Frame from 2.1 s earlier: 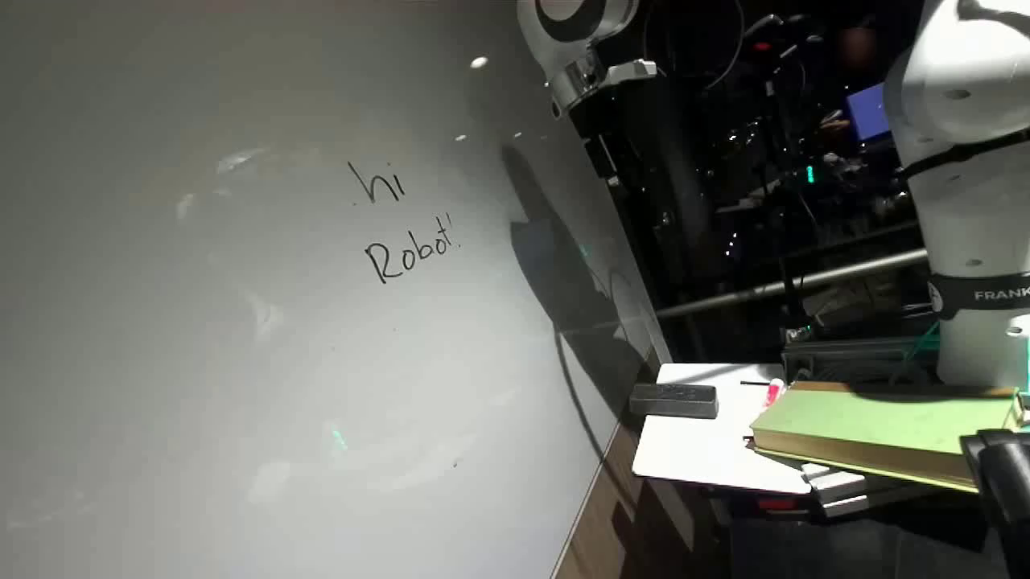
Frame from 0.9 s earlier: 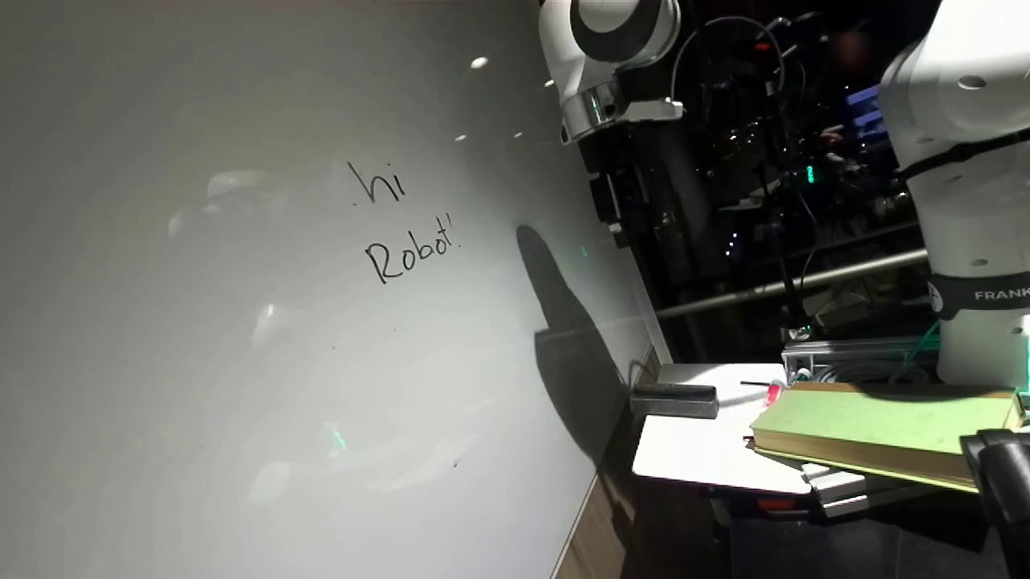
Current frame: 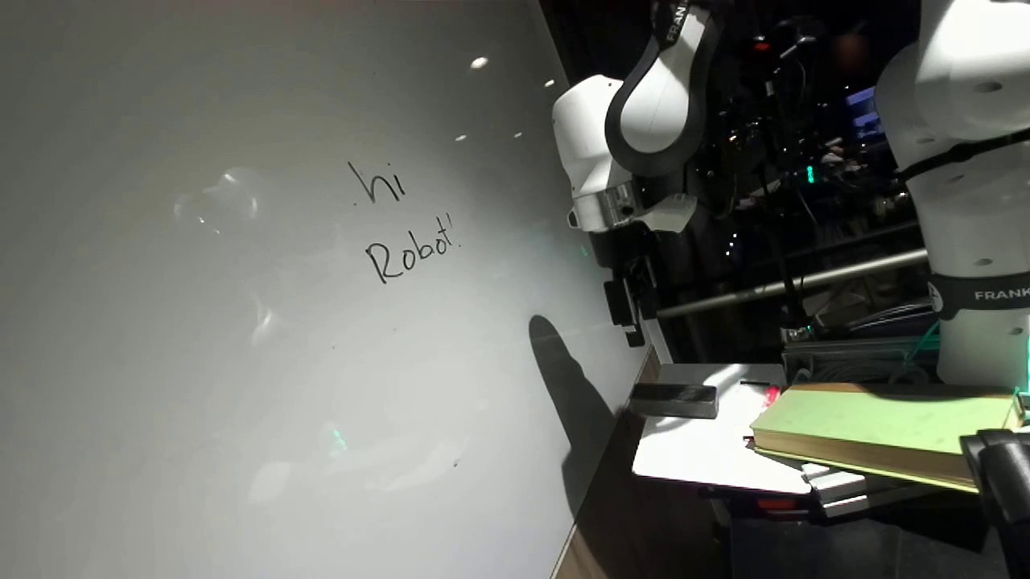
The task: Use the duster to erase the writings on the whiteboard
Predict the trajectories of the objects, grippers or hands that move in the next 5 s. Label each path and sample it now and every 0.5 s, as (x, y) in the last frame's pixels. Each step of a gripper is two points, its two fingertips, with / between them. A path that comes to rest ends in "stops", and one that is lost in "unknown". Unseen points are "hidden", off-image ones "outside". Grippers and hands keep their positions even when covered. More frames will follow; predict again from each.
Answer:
black duster: (673, 400) (673, 400) (673, 400) (673, 400) (672, 401) (628, 367) (550, 304) (497, 267) (482, 262) (461, 246) (439, 230)
gripper: (648, 317)/(637, 342) (667, 350)/(660, 379) (677, 365)/(672, 396) (681, 374)/(677, 406) (683, 390)/(682, 409) (651, 374)/(648, 392) (559, 286)/(548, 298) (514, 266)/(500, 276) (504, 260)/(487, 270) (460, 226)/(440, 233) (459, 227)/(440, 235)

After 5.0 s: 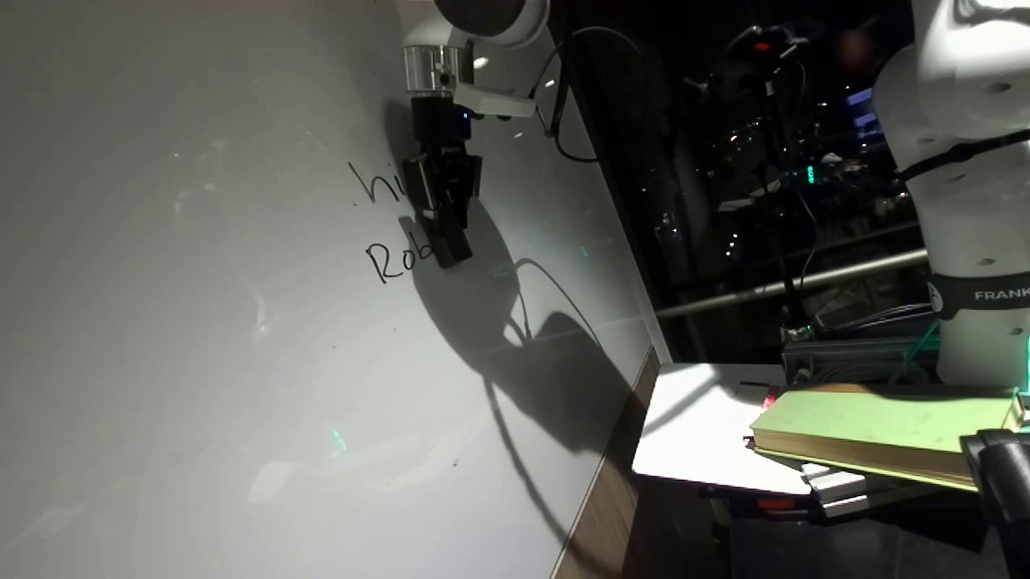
black duster: (439, 230) (468, 247) (470, 248) (417, 261) (374, 274) (361, 268) (374, 229) (390, 197) (409, 180) (427, 173) (483, 210)
gripper: (459, 227)/(440, 235) (486, 244)/(469, 253) (489, 245)/(472, 255) (447, 254)/(426, 266) (388, 277)/(360, 292) (389, 269)/(361, 285) (401, 223)/(375, 236) (412, 195)/(388, 206) (430, 176)/(408, 186) (443, 167)/(423, 176) (496, 216)/(480, 225)

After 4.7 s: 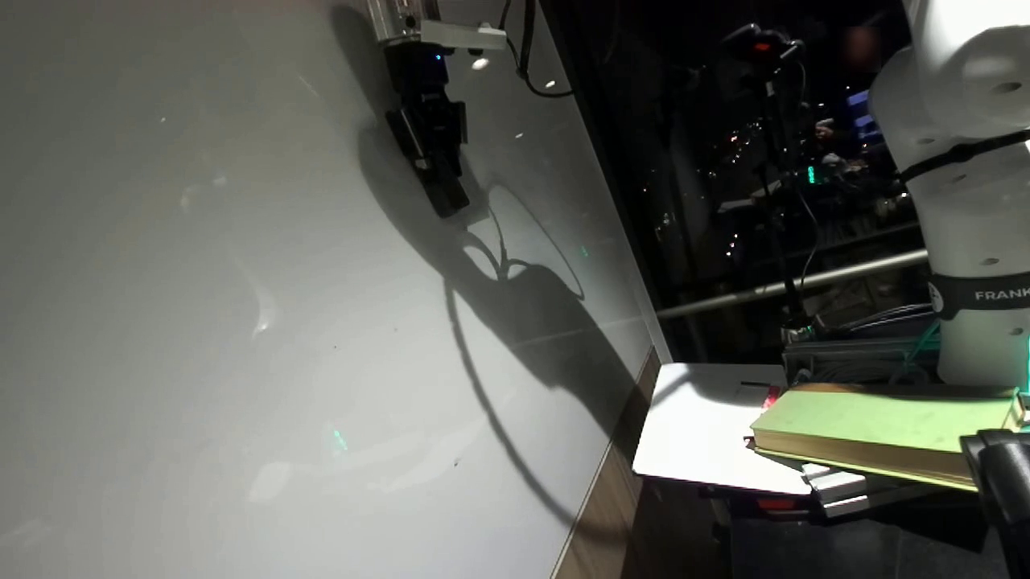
black duster: (436, 179) (525, 238) (613, 298) (662, 339) (685, 369) (703, 394) (699, 404) stops
gripper: (454, 176)/(435, 184) (539, 248)/(526, 259) (632, 292)/(627, 306) (679, 332)/(678, 349) (693, 363)/(694, 382) (712, 384)/(714, 404) (709, 381)/(711, 405) (703, 372)/(705, 406) (665, 351)/(661, 381) (638, 288)/(635, 311) (645, 259)/(648, 276)

